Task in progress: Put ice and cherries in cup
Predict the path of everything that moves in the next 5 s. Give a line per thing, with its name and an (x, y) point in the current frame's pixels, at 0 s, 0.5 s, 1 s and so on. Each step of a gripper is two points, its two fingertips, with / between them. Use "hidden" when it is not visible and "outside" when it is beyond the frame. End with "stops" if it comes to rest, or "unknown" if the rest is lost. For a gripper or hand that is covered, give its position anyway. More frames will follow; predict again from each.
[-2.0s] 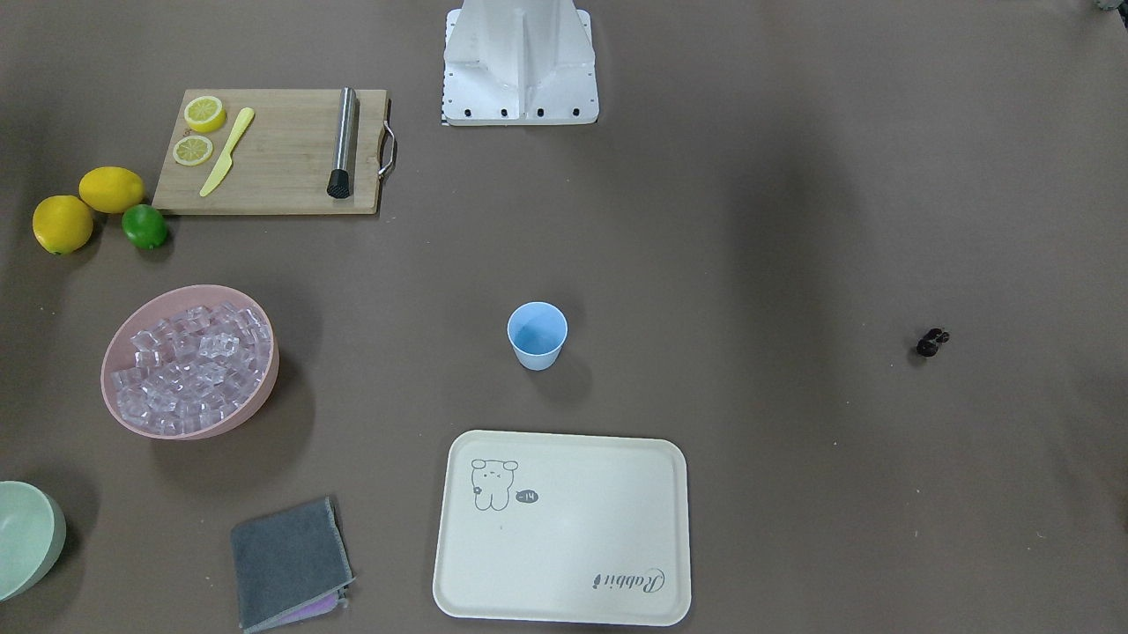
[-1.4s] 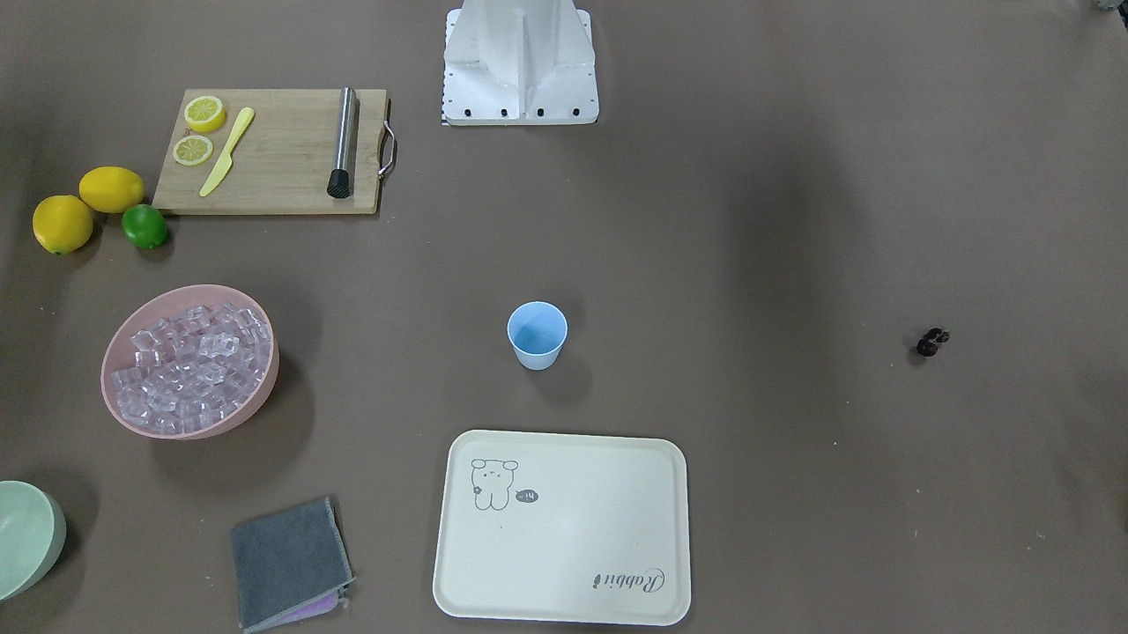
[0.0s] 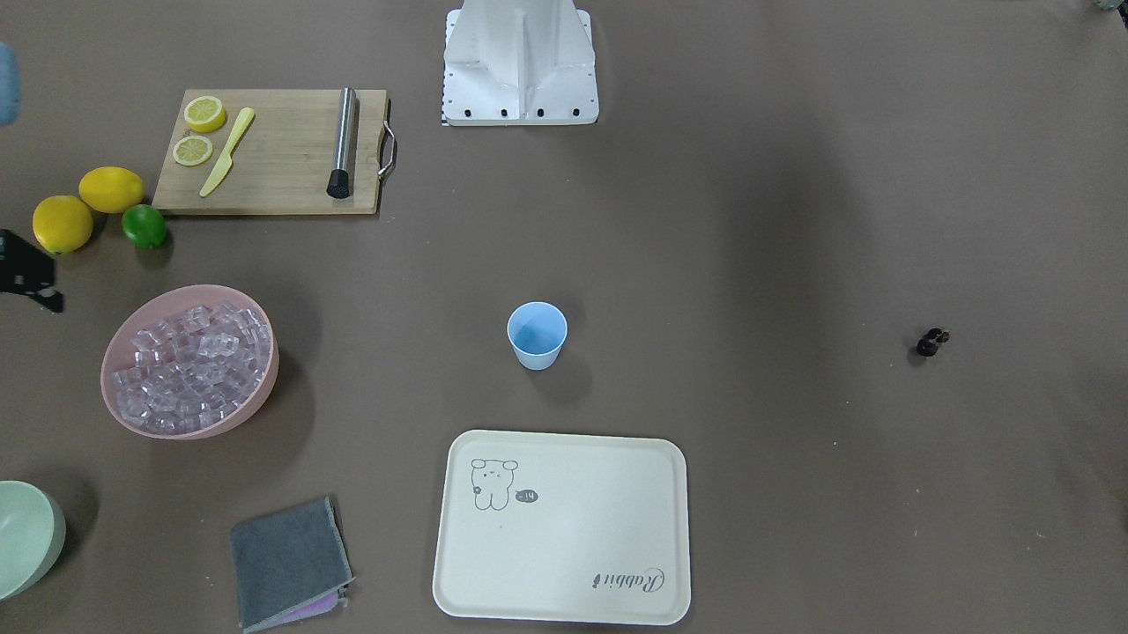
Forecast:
robot's right gripper: (57, 305)/outside (245, 360)/(182, 384) (219, 385)/(158, 405) (225, 347)/(168, 362) (260, 341)/(206, 356) (235, 352)/(182, 368) (240, 346)/(188, 362) (239, 341)/(194, 354) (233, 343)/(200, 353) (252, 351)/(216, 361) (419, 329)/(382, 333)

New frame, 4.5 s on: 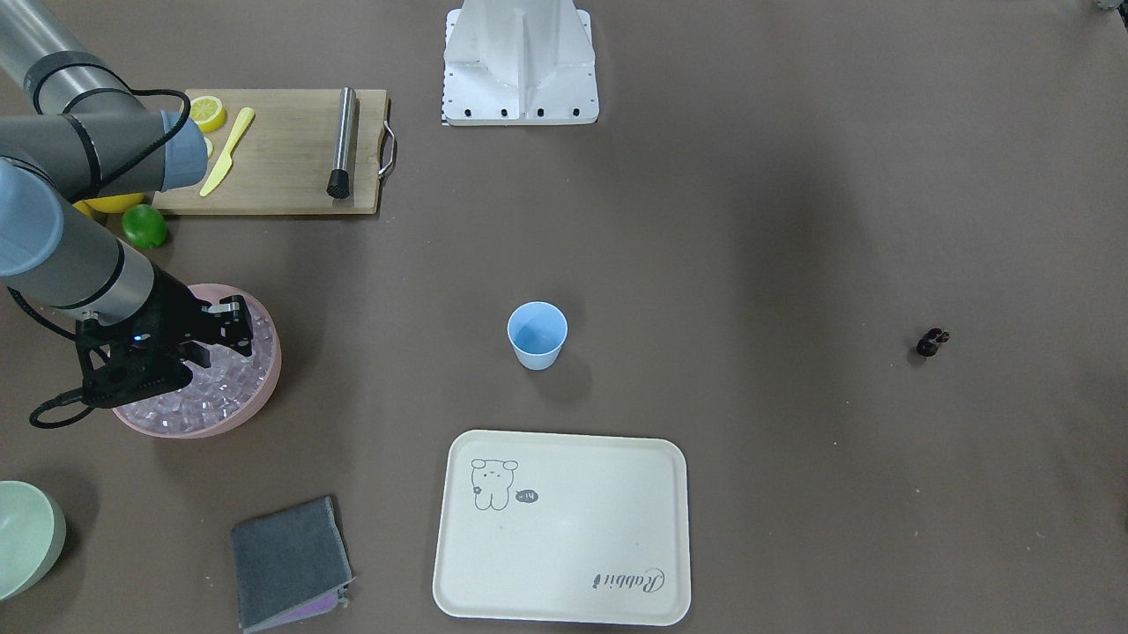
robot's right gripper: (249, 350)/(214, 360) (407, 332)/(369, 336) (558, 298)/(524, 301) (549, 308)/(515, 312) (557, 307)/(495, 313) (411, 356)/(335, 371) (252, 389)/(170, 411) (214, 372)/(132, 395) (183, 338)/(111, 373) (184, 336)/(131, 367) (174, 339)/(133, 363)

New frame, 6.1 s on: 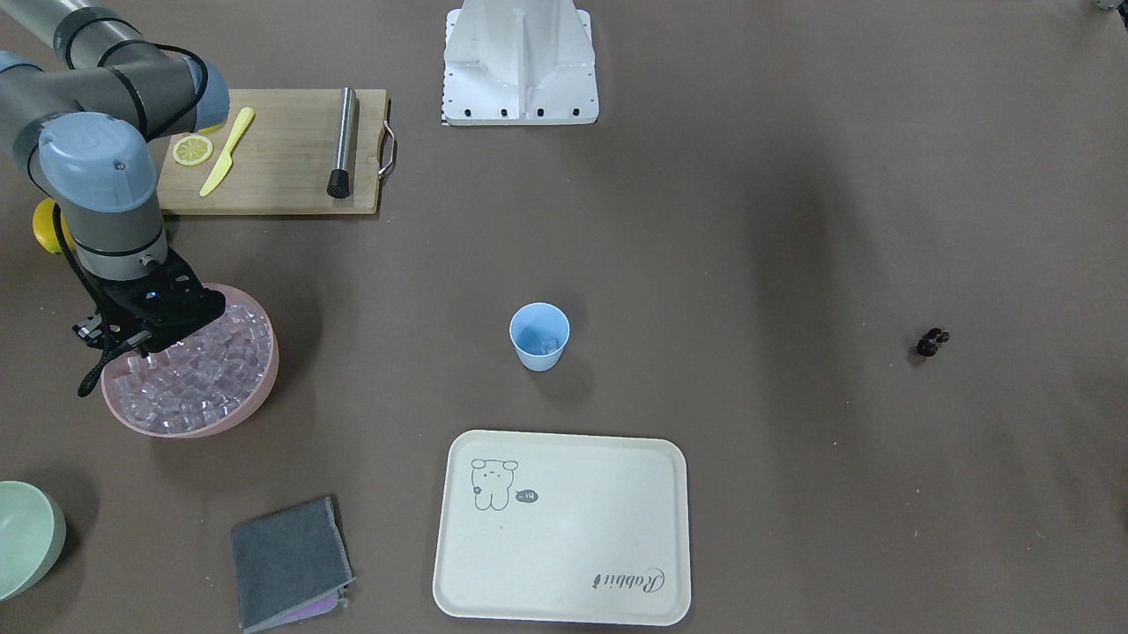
clear ice cube: hidden hidden (460, 282) (507, 288) (533, 304) (534, 332) stops
robot's left gripper: outside outside outside outside outside outside outside outside/(1069, 291) (1035, 328)/(971, 319) (999, 355)/(938, 343) (963, 358)/(905, 349)
robot's right gripper: (162, 342)/(146, 352) (273, 323)/(255, 331) (477, 283)/(460, 287) (531, 290)/(515, 294) (548, 304)/(532, 310) (554, 307)/(534, 313) (540, 315)/(490, 329) (233, 359)/(151, 386) outside outside outside

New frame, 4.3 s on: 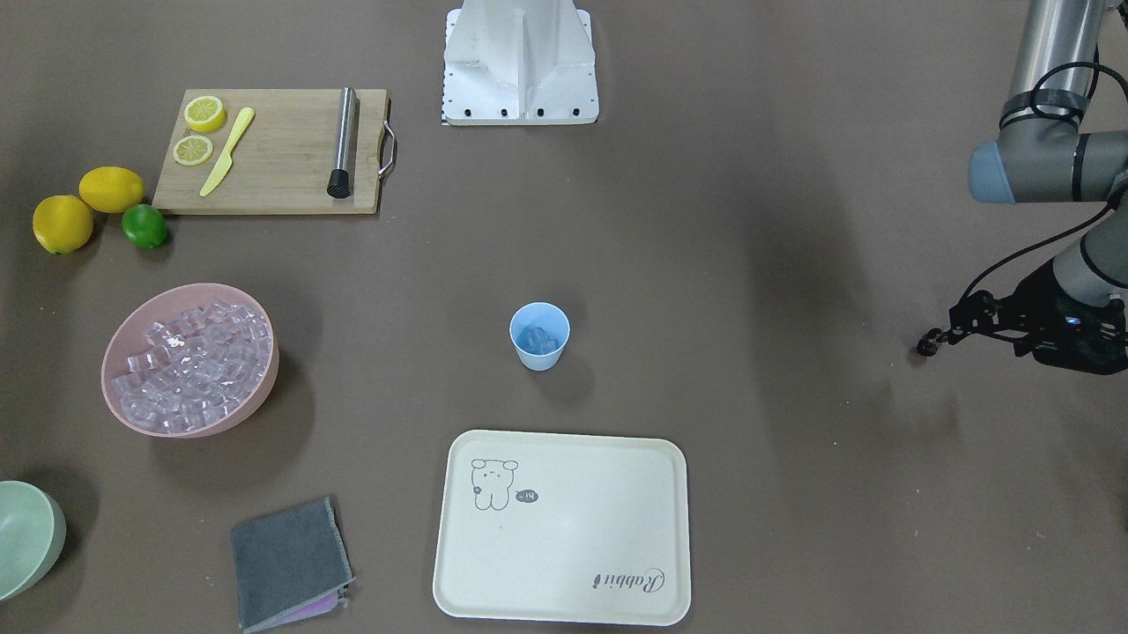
dark cherries: (932, 342) (932, 342) (932, 342) (893, 353) (846, 367) (799, 380) (713, 370) (620, 355) (539, 342) stops
robot's left gripper: (1011, 351)/(950, 339) (969, 358)/(910, 348) (955, 355)/(909, 349) (935, 351)/(924, 349) (913, 371)/(902, 370) (814, 380)/(803, 382) (643, 386)/(632, 390) (559, 351)/(549, 356) (555, 334)/(534, 343) (628, 301)/(568, 325) (896, 304)/(831, 323)

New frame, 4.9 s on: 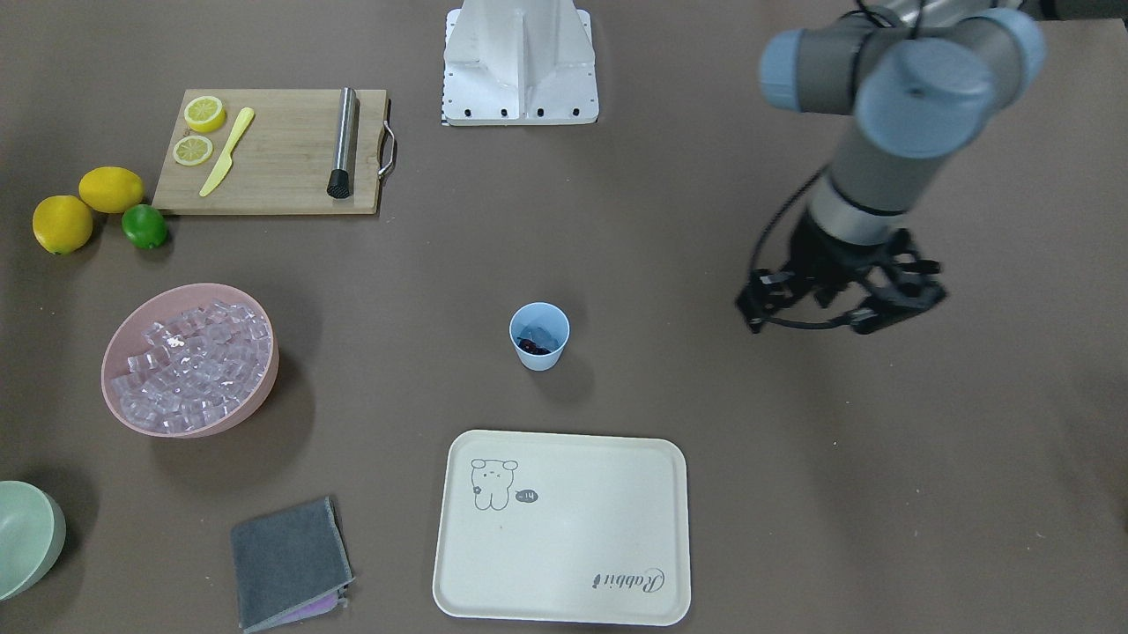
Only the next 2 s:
robot's left gripper: (816, 303)/(752, 324) outside/(1080, 275) outside outside outside

